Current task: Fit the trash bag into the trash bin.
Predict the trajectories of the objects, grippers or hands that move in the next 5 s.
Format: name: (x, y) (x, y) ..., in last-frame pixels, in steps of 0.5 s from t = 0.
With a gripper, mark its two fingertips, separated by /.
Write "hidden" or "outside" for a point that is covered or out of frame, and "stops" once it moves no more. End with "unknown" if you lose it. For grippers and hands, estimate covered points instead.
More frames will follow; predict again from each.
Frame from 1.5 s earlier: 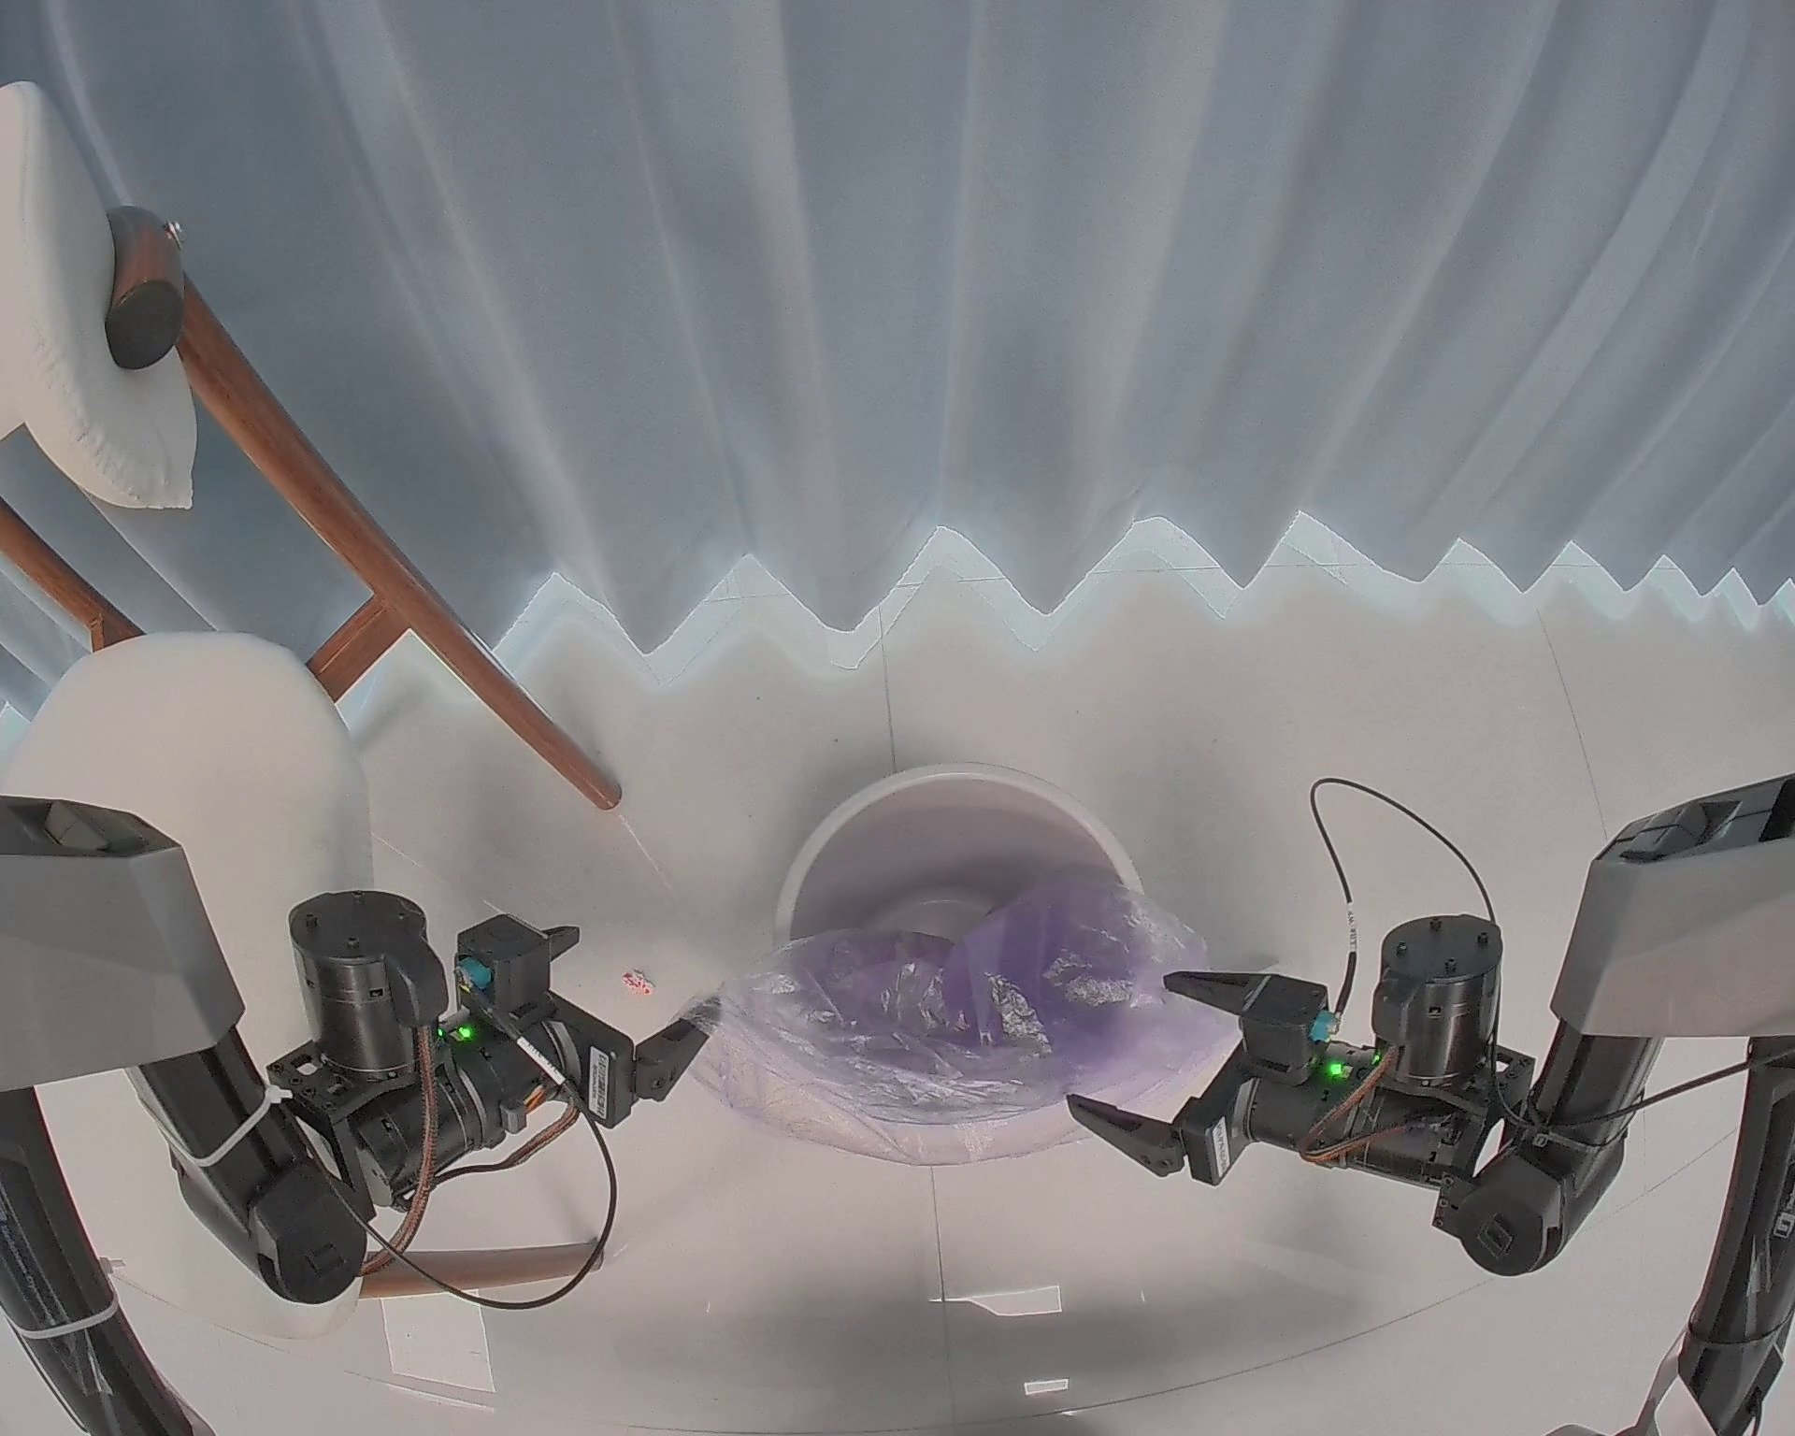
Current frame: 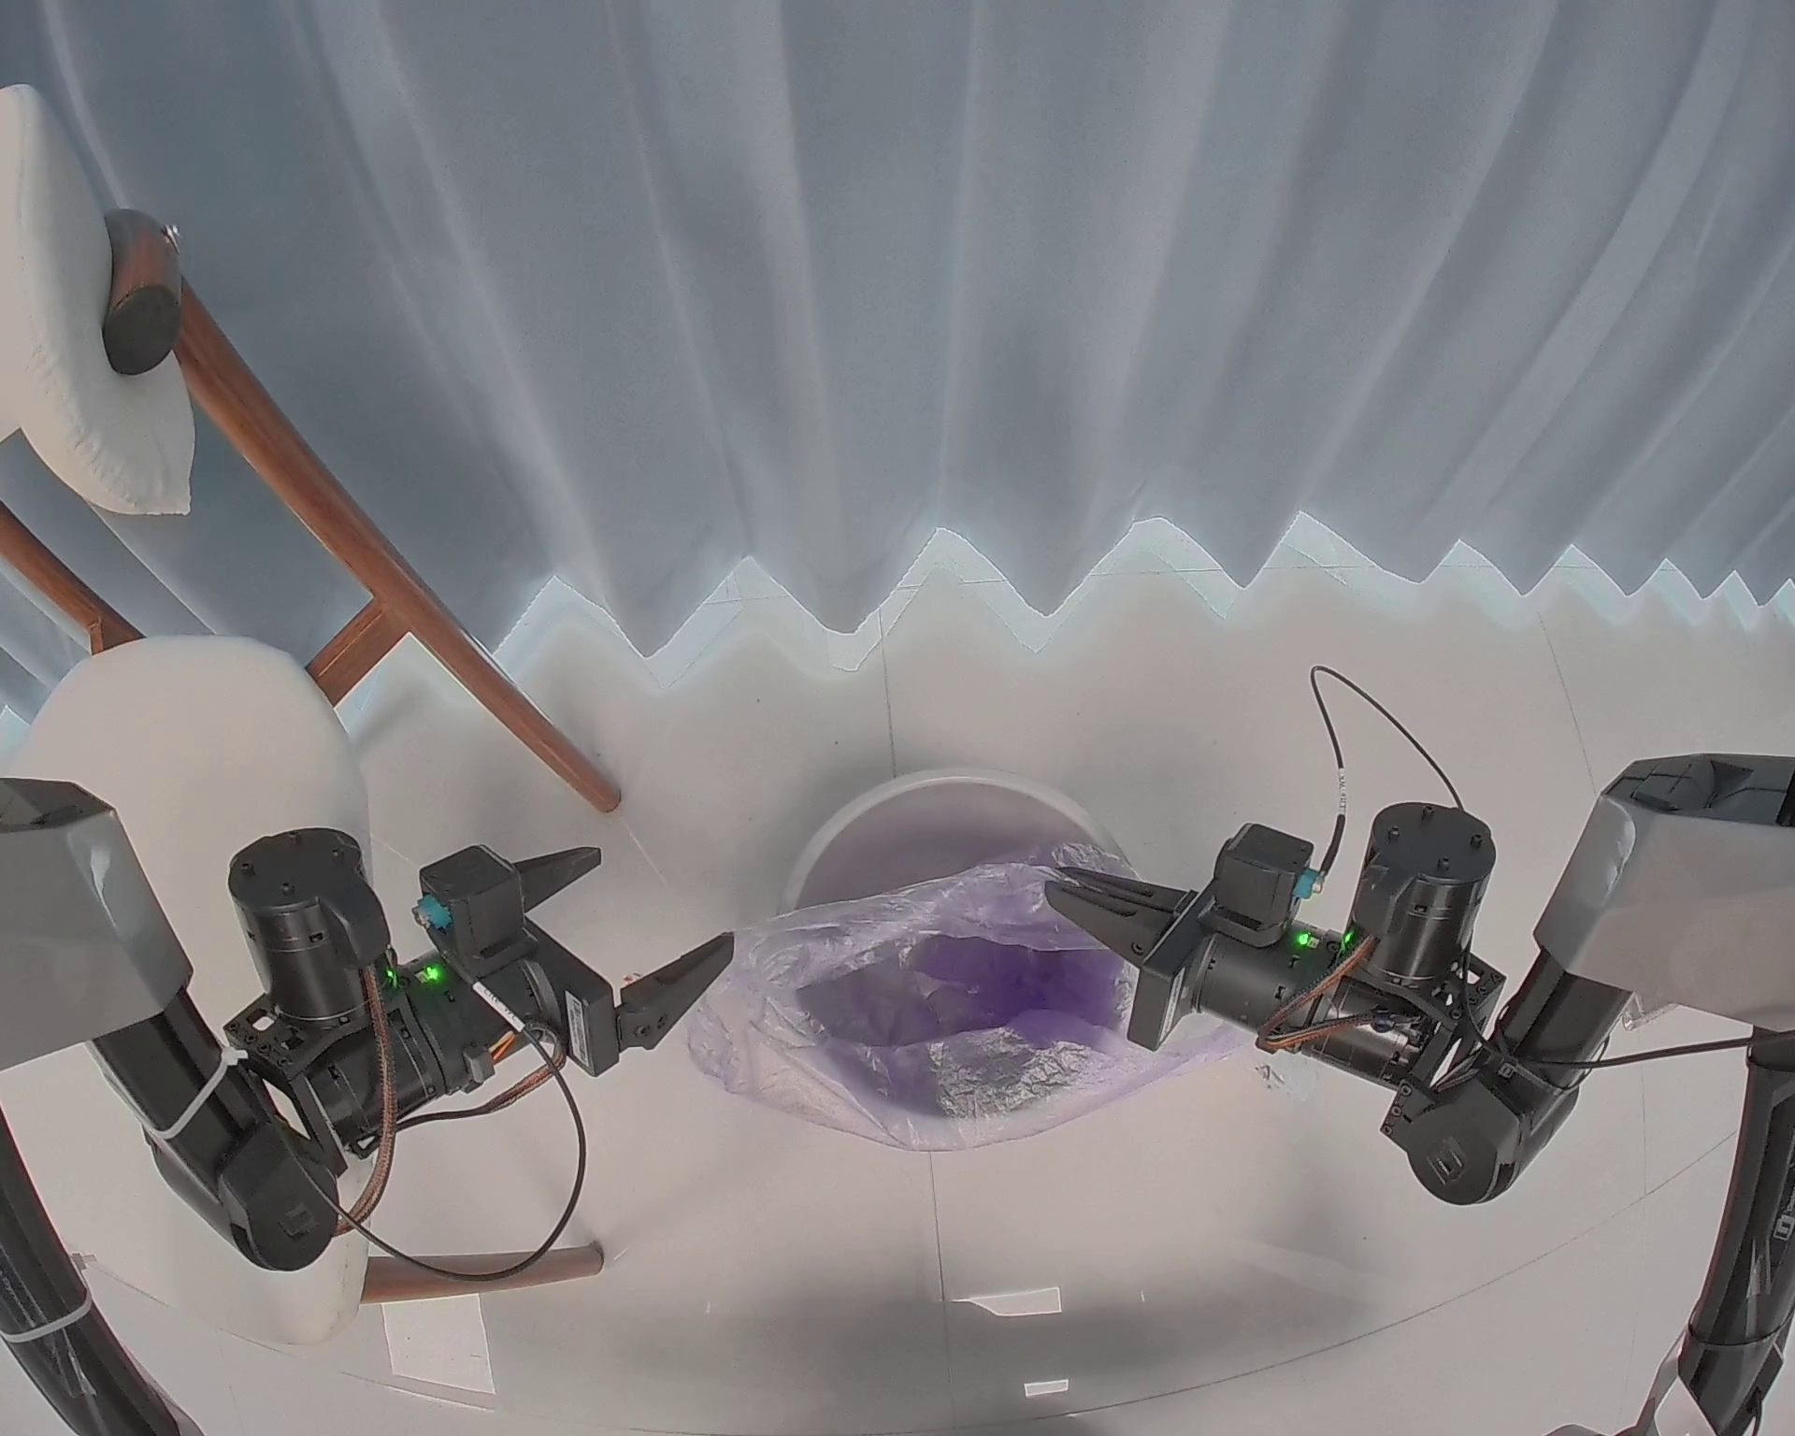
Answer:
white round trash bin: (959, 945) (962, 977) (964, 1008) stops
robot's left gripper: (599, 862)/(725, 945) (629, 885)/(759, 985) (628, 958)/(762, 1086) (608, 981)/(742, 1115) (573, 993)/(713, 1097) (538, 995)/(645, 1032) (712, 993)/(850, 1033) (791, 1011)/(957, 1071) (866, 1034)/(1024, 1096) (801, 993)/(951, 1045) (749, 971)/(888, 1014)
robot's right gripper: (1052, 899)/(1058, 894) (1053, 896)/(1058, 891) (1040, 803)/(1045, 800) (1030, 763)/(1035, 760) (1016, 739)/(1106, 706) (1173, 784)/(1263, 778) (1246, 996)/(1349, 962) (1245, 993)/(1362, 959) (1247, 1015)/(1365, 977) stops

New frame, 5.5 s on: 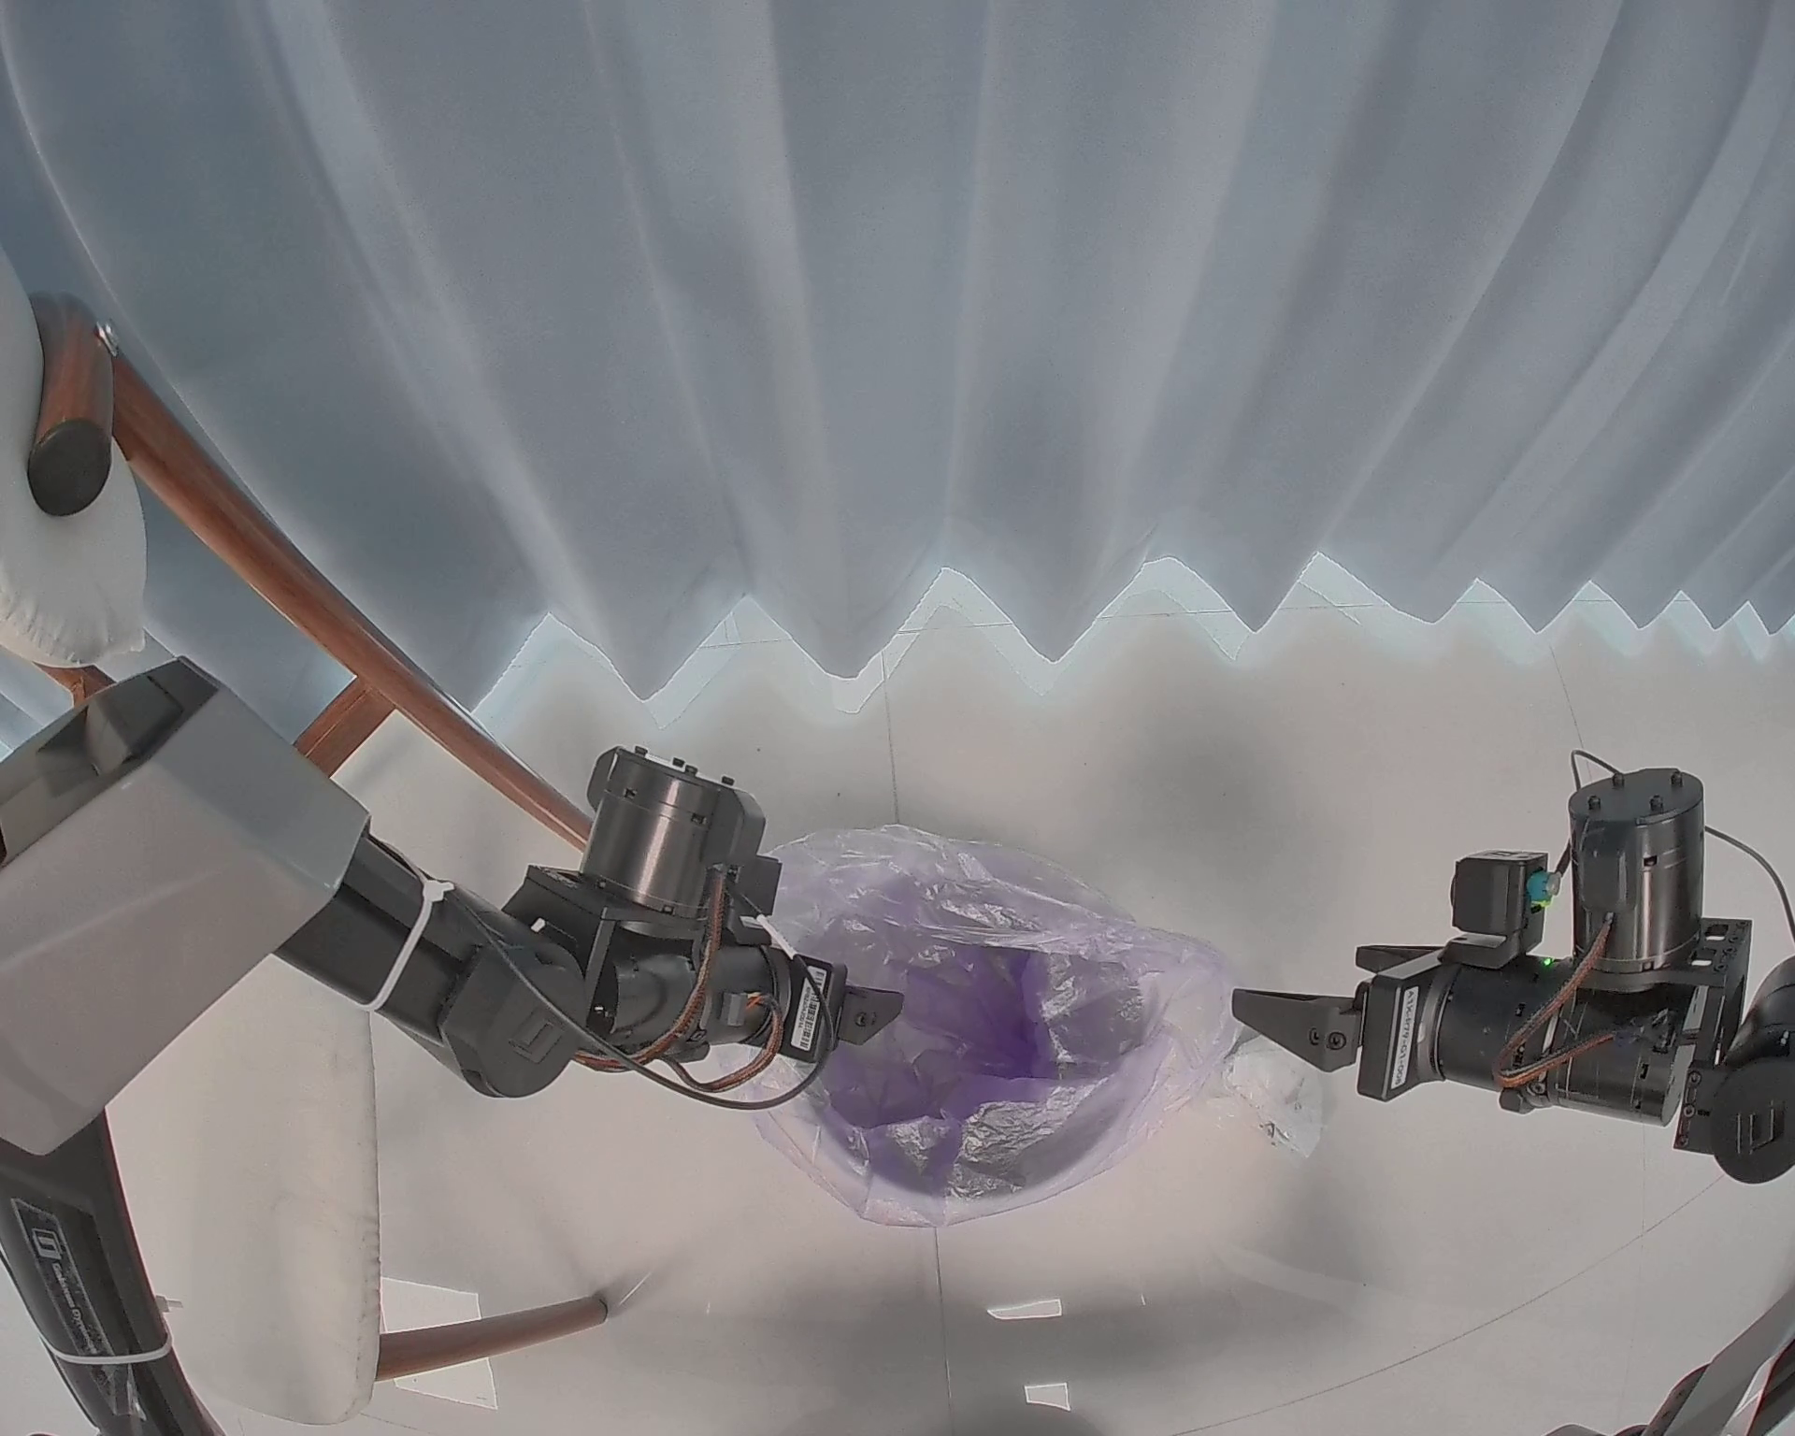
purple translucent trash bag: (979, 1021) (986, 1027) (992, 1042) (1002, 1058) (1003, 1048) (1004, 1041) (1004, 1048) (1004, 1070) (1000, 1049) (978, 951) (962, 951)
white round trash bin: (965, 1021) (966, 1021) (978, 1028) (996, 1042) (999, 1024) (1003, 1011) (1009, 1019) (1007, 1037) (1002, 1023) (970, 942) (970, 942)
robot's left gripper: (756, 965)/(893, 1005) (762, 958)/(901, 1001) (834, 971)/(858, 978) (832, 994)/(851, 1000) (857, 982)/(878, 986) (830, 1002)/(851, 1006) (841, 973)/(862, 977) (830, 1019)/(851, 1024) (812, 1036)/(852, 1046) (754, 973)/(905, 1004) (746, 916)/(916, 962)
robot's right gripper: (1240, 1012)/(1358, 972) (1245, 1022)/(1364, 980) (1248, 1023)/(1366, 982) (1249, 1020)/(1367, 979) (1250, 1020)/(1368, 979) (1250, 1019)/(1368, 978) (1249, 1022)/(1367, 981) (1251, 1040)/(1369, 996) (1252, 1044)/(1370, 1000) (1245, 1060)/(1360, 990) (1175, 982)/(1288, 895)

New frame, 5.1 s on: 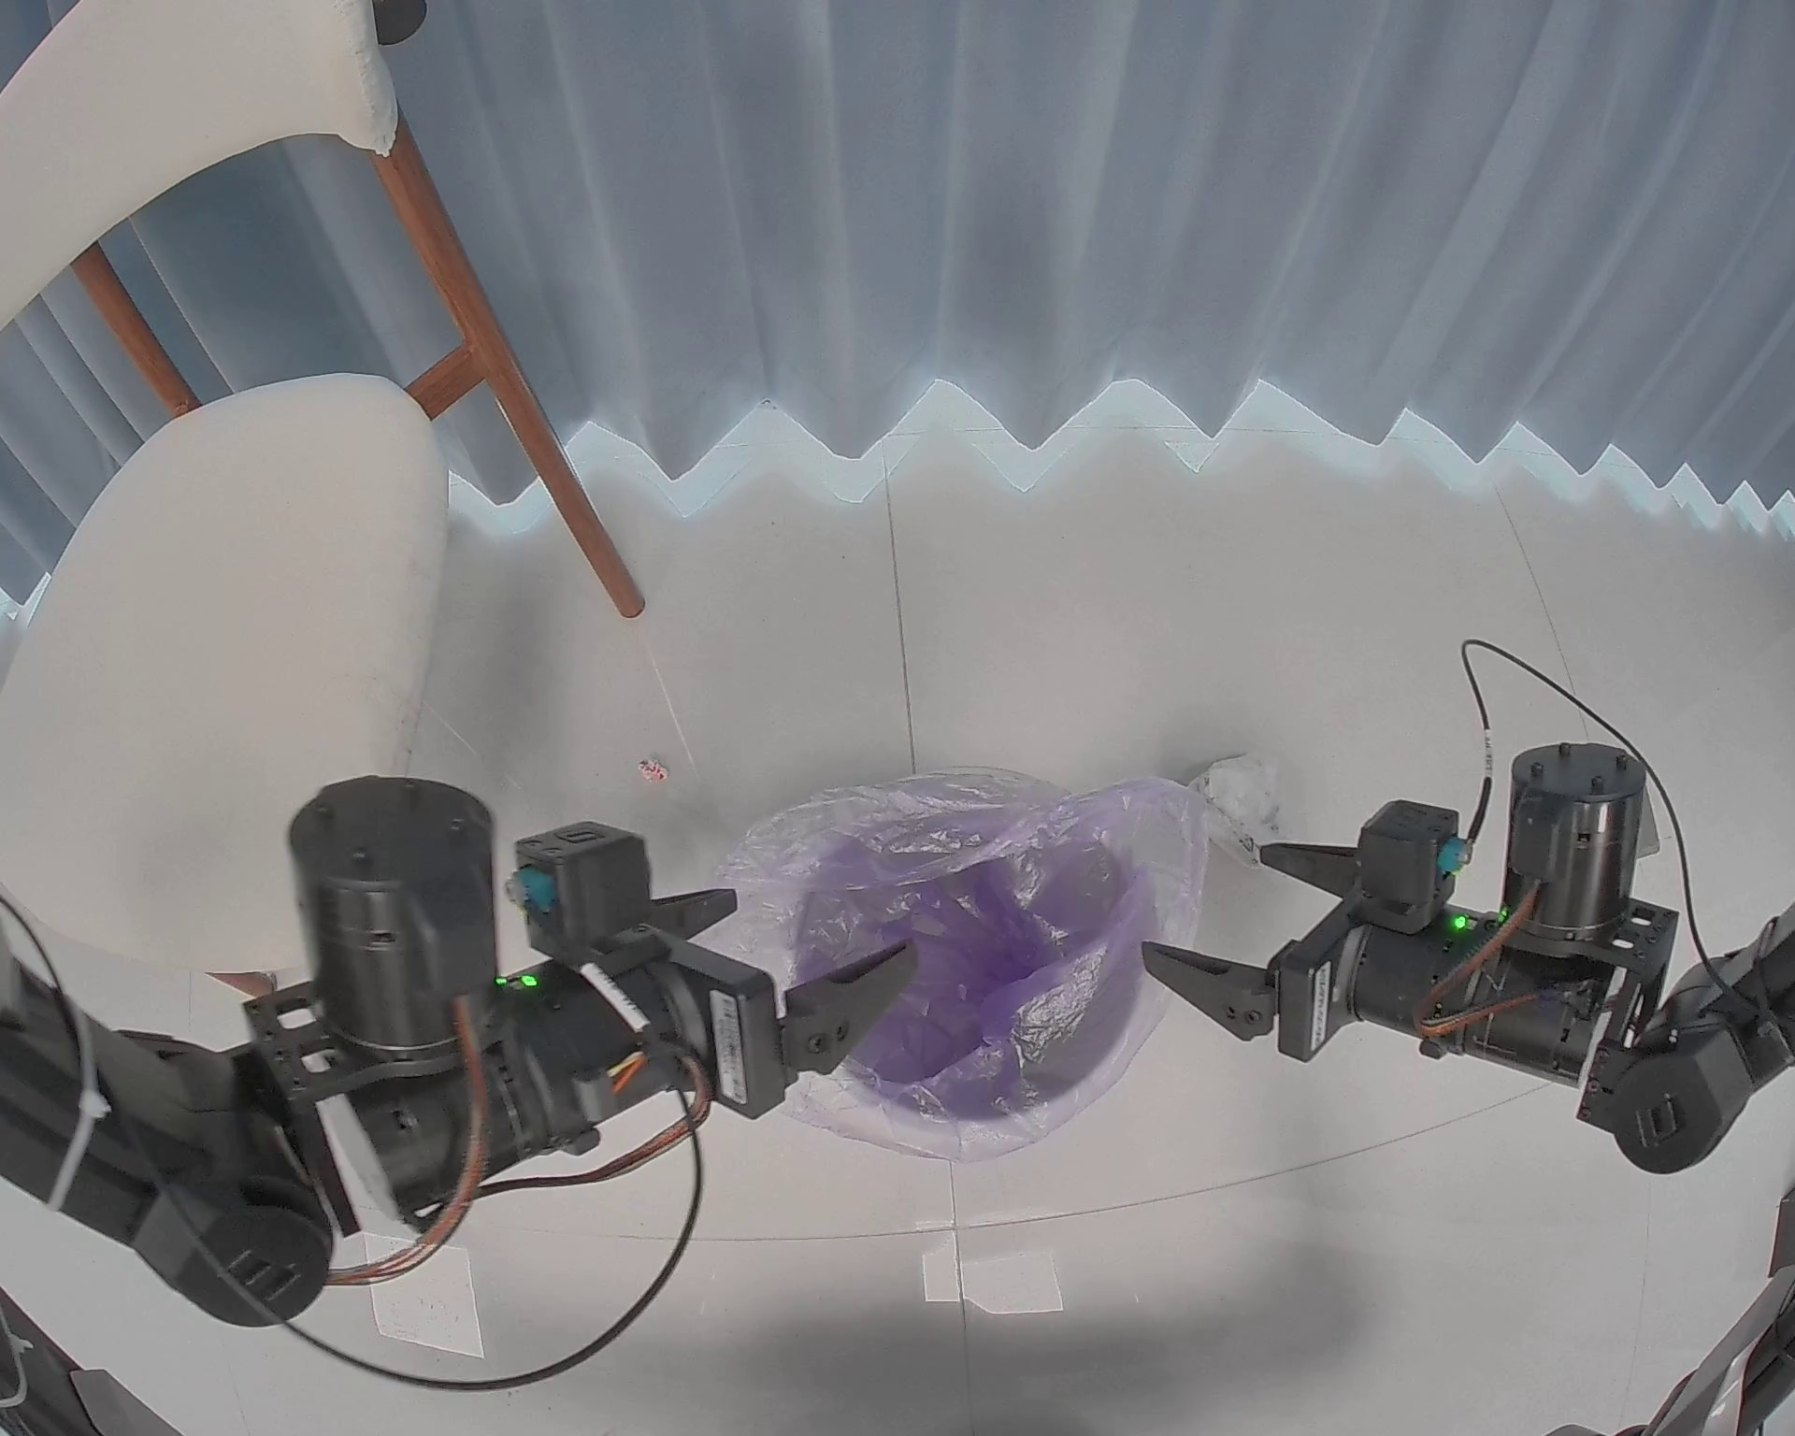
purple translucent trash bag: (959, 951) (952, 952) (945, 953) (943, 949) (957, 930) (970, 911) (982, 904) (982, 919) (981, 930) (980, 929) (983, 908)
robot's left gripper: (735, 907)/(906, 959) (597, 998)/(753, 1073) (577, 1048)/(711, 1091) (560, 1072)/(690, 1122) (634, 1158)/(742, 1251) (696, 1129)/(812, 1204) (685, 1145)/(805, 1213) (677, 1163)/(796, 1233) (666, 1187)/(785, 1266) (668, 1181)/(787, 1260) (664, 1085)/(798, 1142)
robot's right gripper: (1150, 962)/(1262, 869) (1052, 926)/(1132, 784) (1014, 906)/(1087, 769) (1025, 797)/(1032, 784) (1022, 718)/(1027, 714) (1014, 672)/(1019, 673) (1031, 640)/(1034, 643) (1020, 697)/(1023, 700) (1011, 736)/(1015, 739) (990, 715)/(1047, 772) (1044, 633)/(1109, 703)

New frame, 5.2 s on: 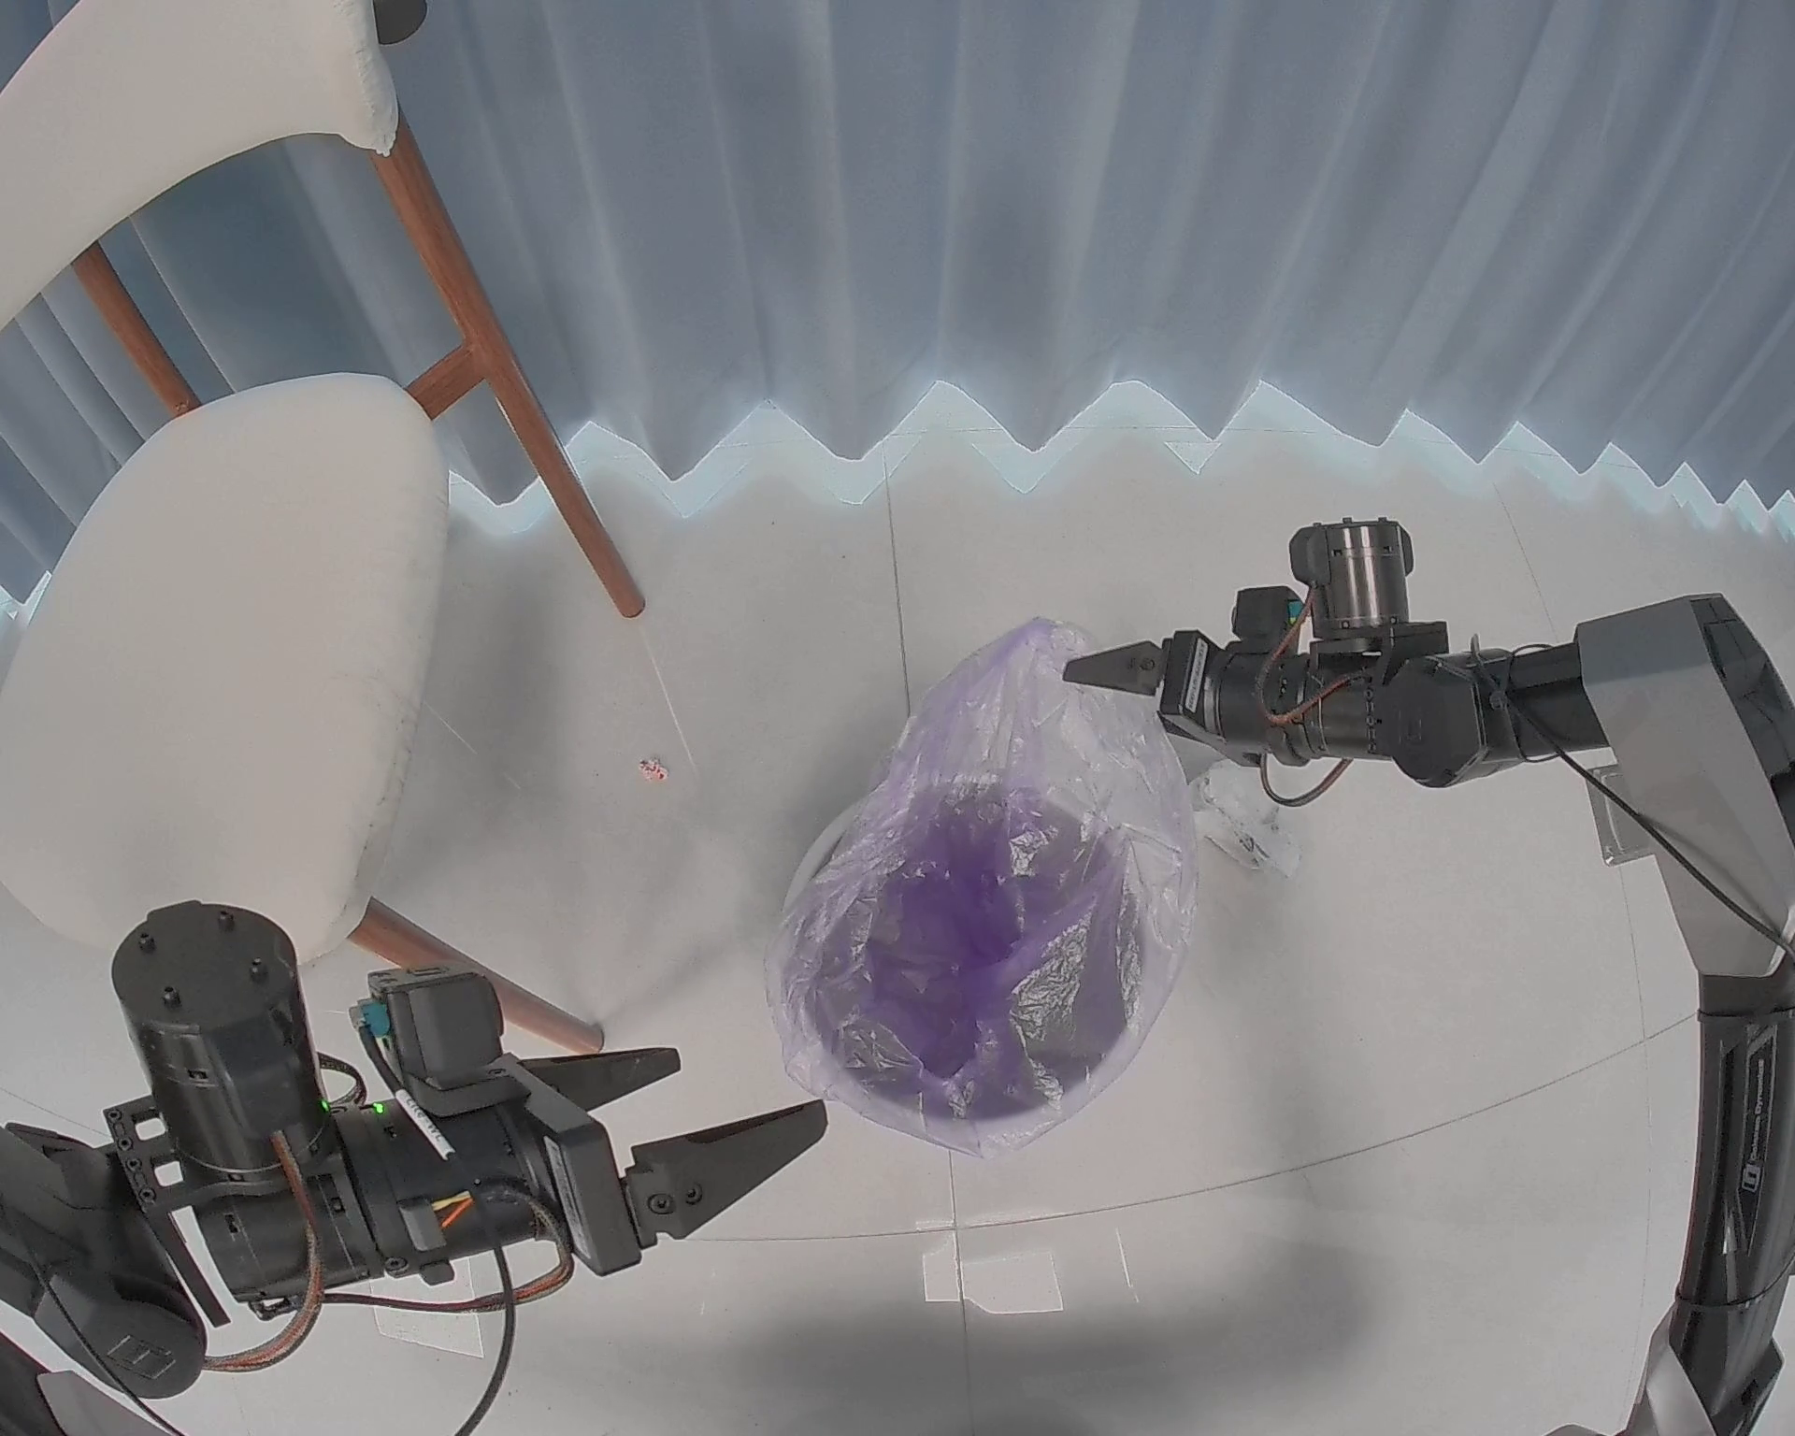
robot's left gripper: (678, 1060)/(817, 1117) (766, 884)/(916, 967) (786, 824)/(882, 889) (773, 821)/(780, 824) (767, 828)/(773, 830) (776, 811)/(782, 813) (776, 803)/(782, 806) (770, 812)/(776, 814) (755, 810)/(761, 812) (764, 810)/(771, 812) (784, 806)/(790, 808)
robot's right gripper: (1072, 687)/(1153, 732) (1118, 648)/(1199, 681) (1232, 548)/(1304, 607) (1289, 545)/(1353, 603) (1274, 799)/(1345, 816) (1203, 889)/(1276, 893) (1156, 861)/(1229, 866) (1184, 869)/(1188, 870) (1169, 833)/(1174, 834) (1197, 861)/(1244, 869) (1144, 853)/(1214, 857)

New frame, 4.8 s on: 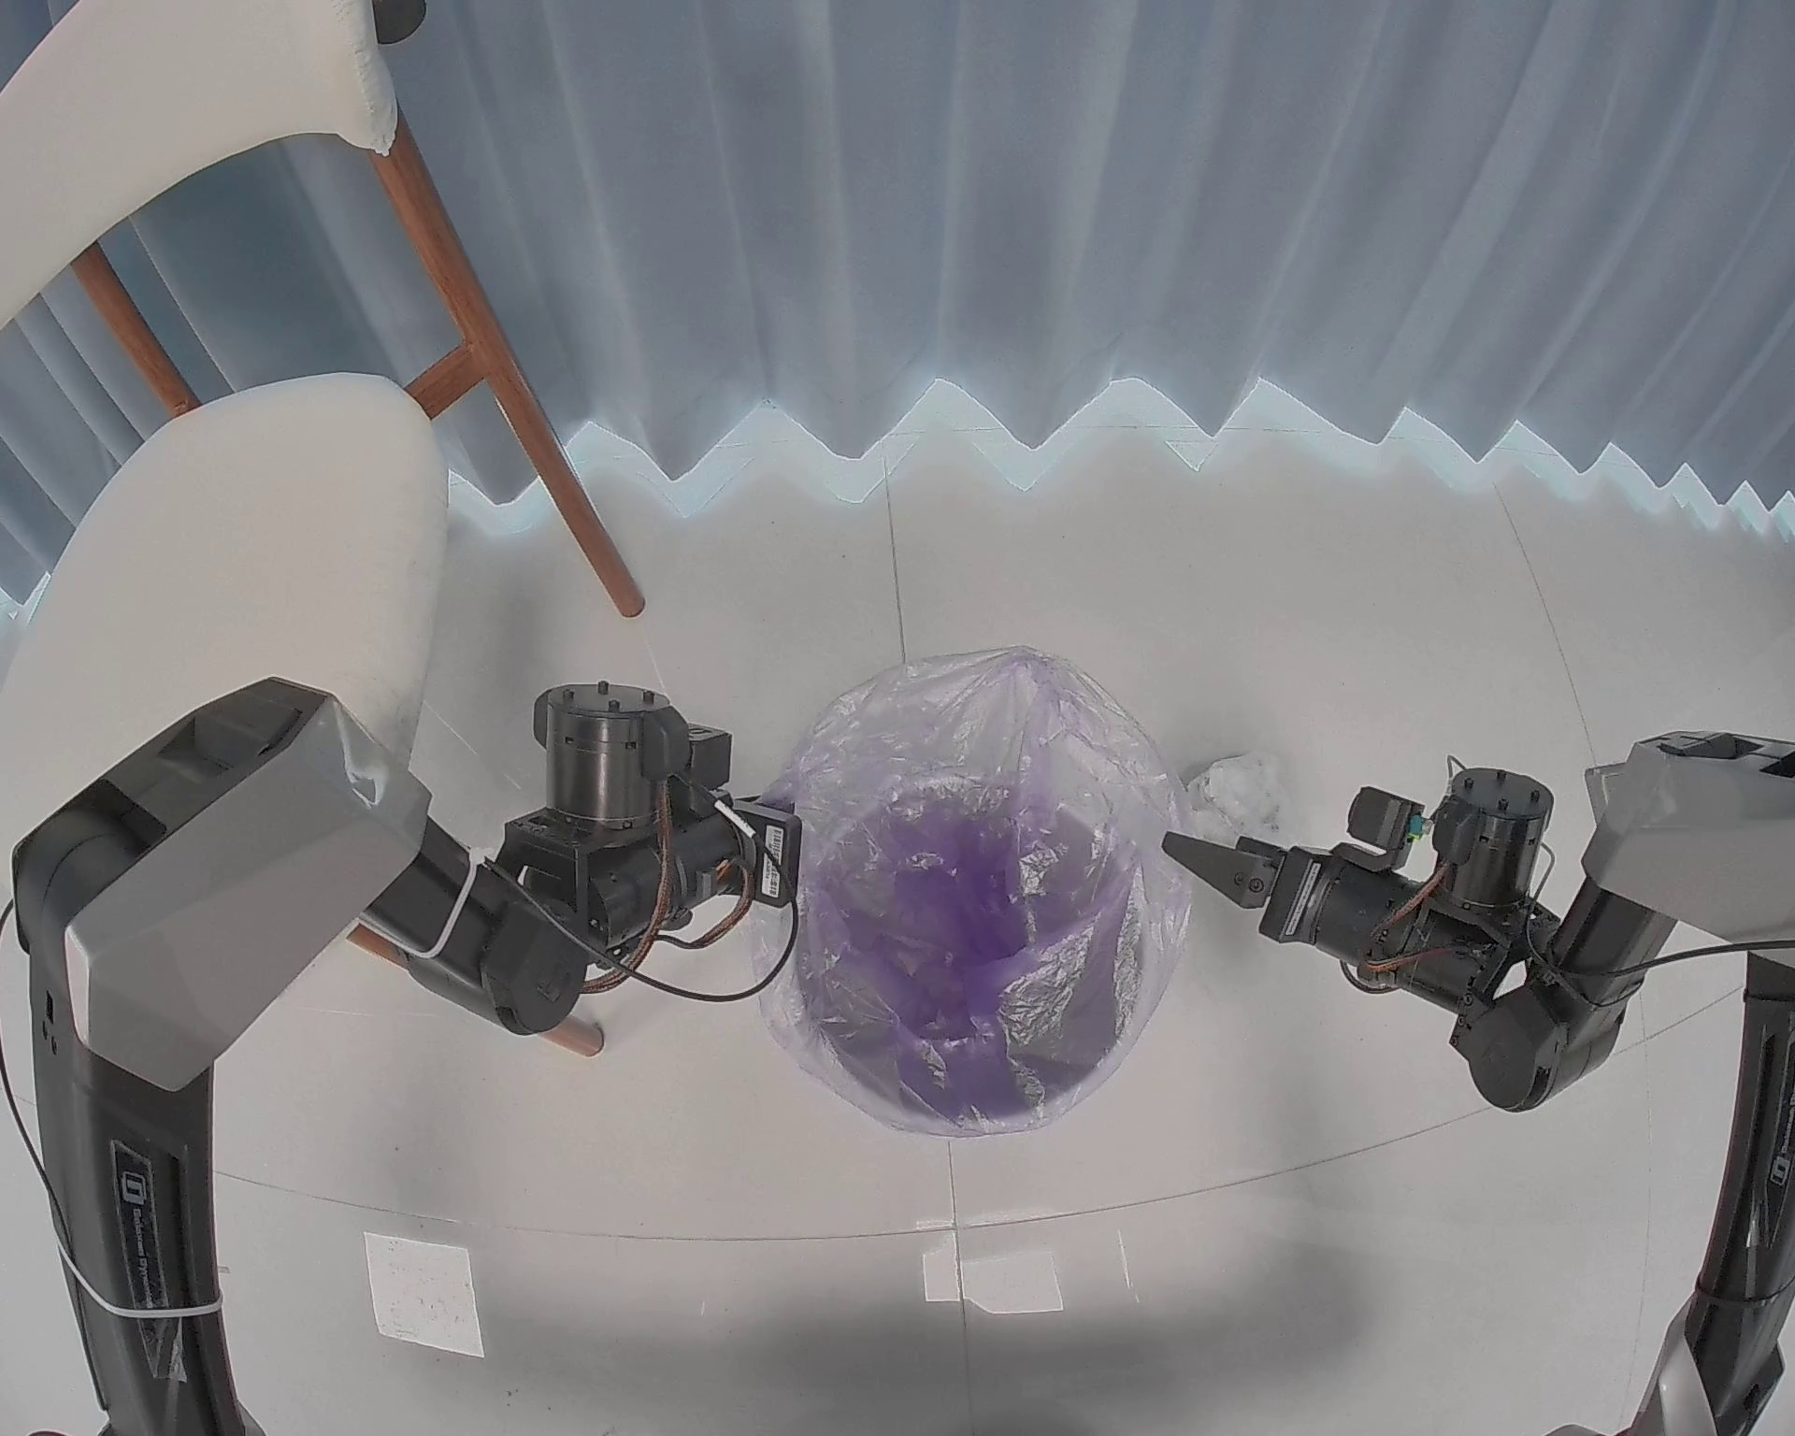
purple translucent trash bag: (976, 892) (973, 892) (968, 889) (966, 908) (965, 926) (968, 940) (969, 943) (964, 947) stops
robot's left gripper: (782, 809)/(788, 810) (777, 804)/(784, 805) (773, 797)/(779, 799) (748, 817)/(754, 818) (751, 873)/(757, 874) (752, 893)/(758, 894) (674, 905)/(793, 937) (602, 976)/(730, 1011) (674, 1107)/(799, 1106) (745, 1116)/(857, 1083) (795, 1105)/(807, 1100)
robot's right gripper: (1169, 852)/(1238, 857) (1130, 846)/(1184, 849) (1154, 822)/(1158, 823) (1160, 810)/(1164, 811) (1156, 859)/(1159, 860) (1154, 897)/(1158, 898) (1134, 915)/(1208, 919) (1176, 958)/(1250, 957) (1207, 1001)/(1282, 1004) (1221, 1003)/(1295, 1009) (1223, 992)/(1297, 998)

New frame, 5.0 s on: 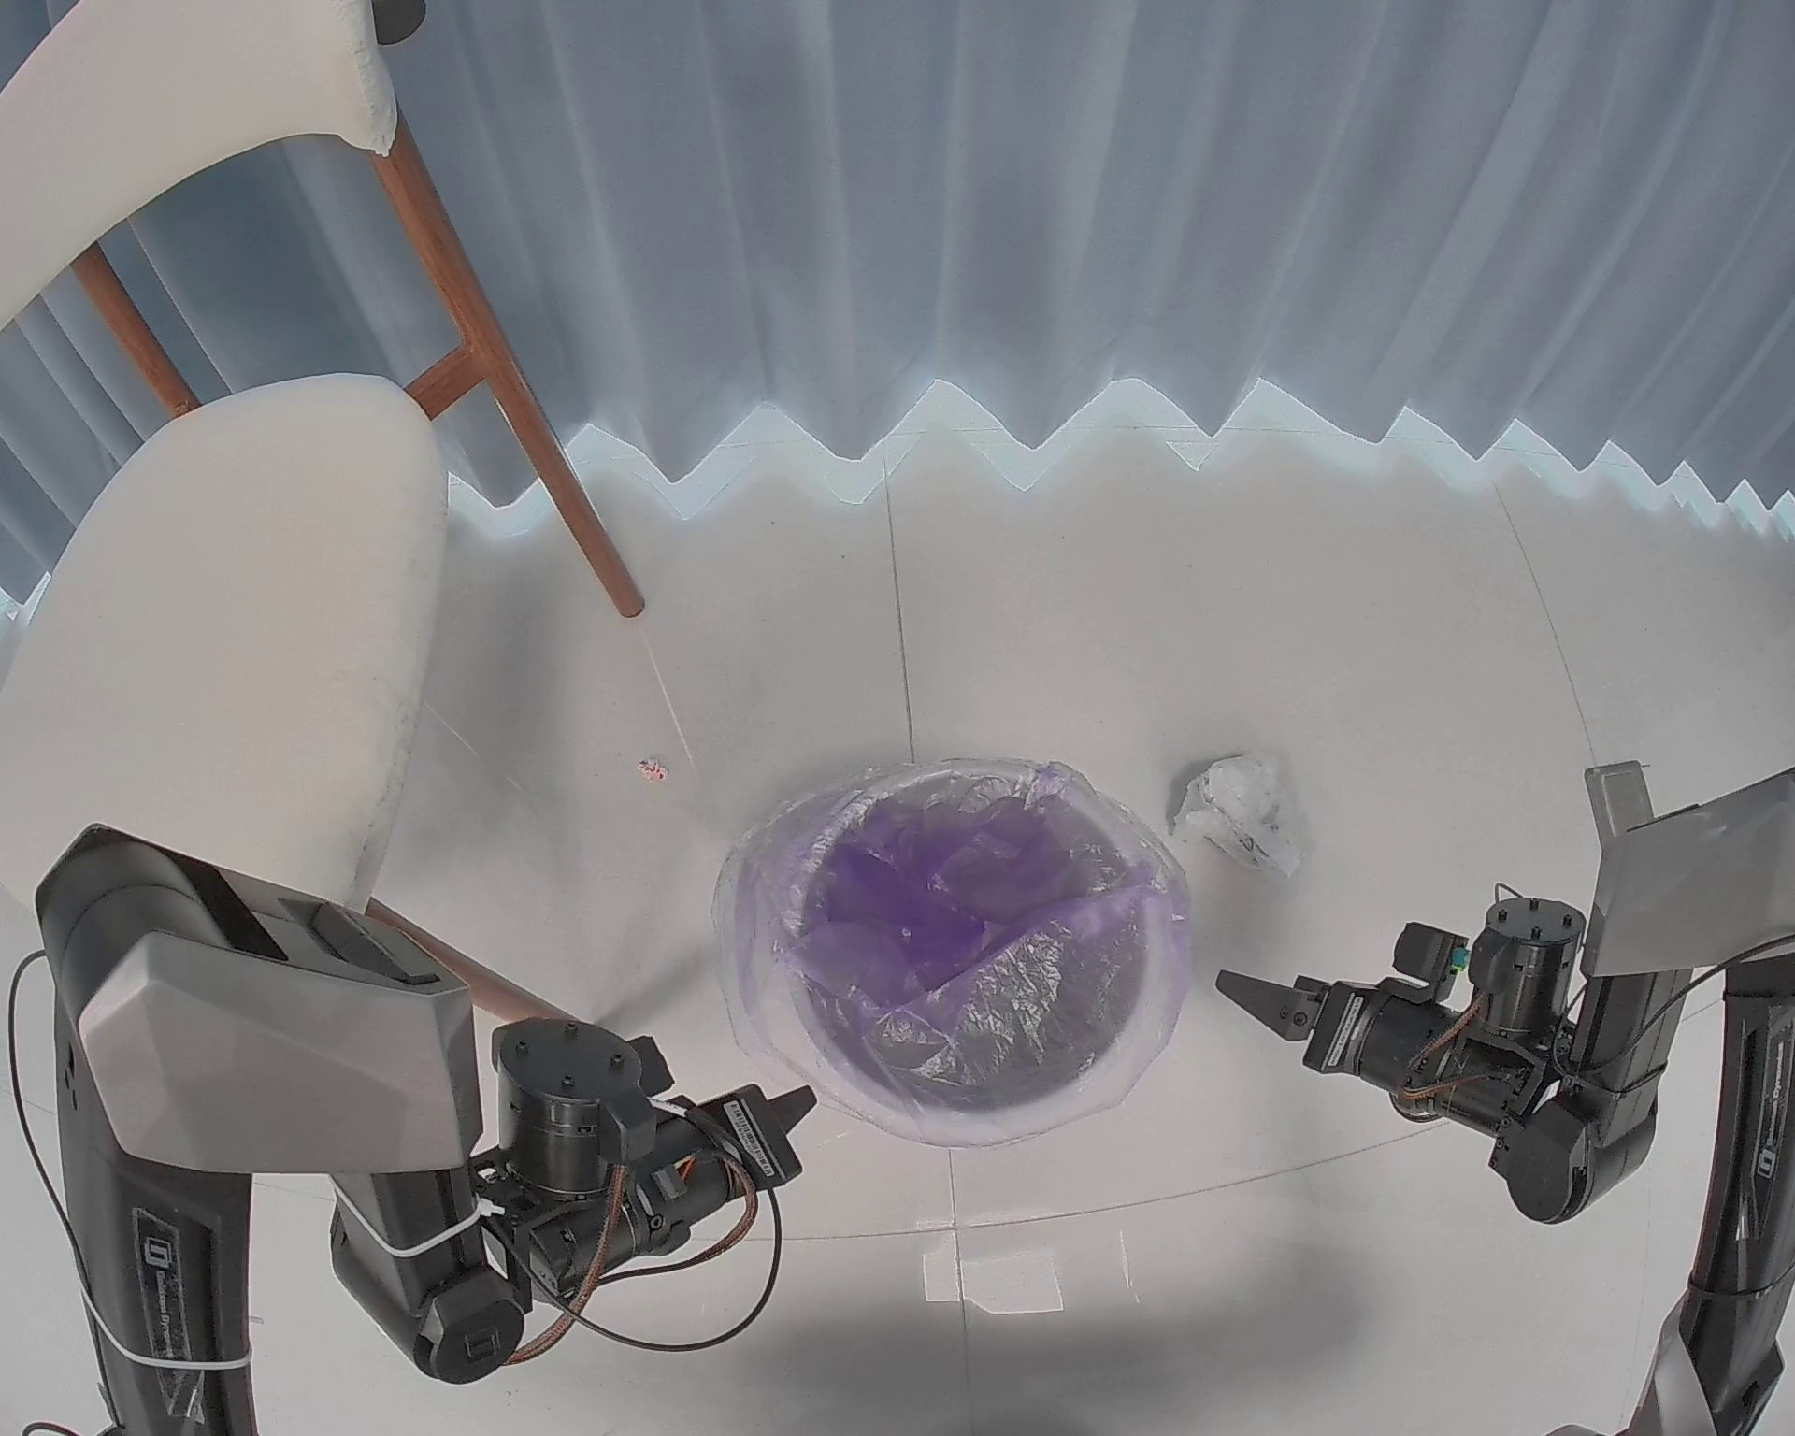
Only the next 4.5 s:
robot's left gripper: (795, 1105)/(807, 1100) (781, 1103)/(809, 1094) (759, 1076)/(869, 1038) (800, 1068)/(805, 1066) (769, 1114)/(775, 1113) (744, 1176)/(750, 1176) (694, 1167)/(805, 1176) (615, 1137)/(750, 1151) (539, 1093)/(672, 1098) (535, 1089)/(668, 1093)
robot's right gripper: (1223, 992)/(1297, 998) (1227, 989)/(1302, 996) (1226, 989)/(1302, 997) (1226, 989)/(1301, 996) (1226, 988)/(1302, 996) (1230, 1002)/(1307, 1009) (1225, 1024)/(1303, 1029) (1142, 1064)/(1220, 1065) (1080, 1078)/(1157, 1072) (1120, 1080)/(1124, 1079)

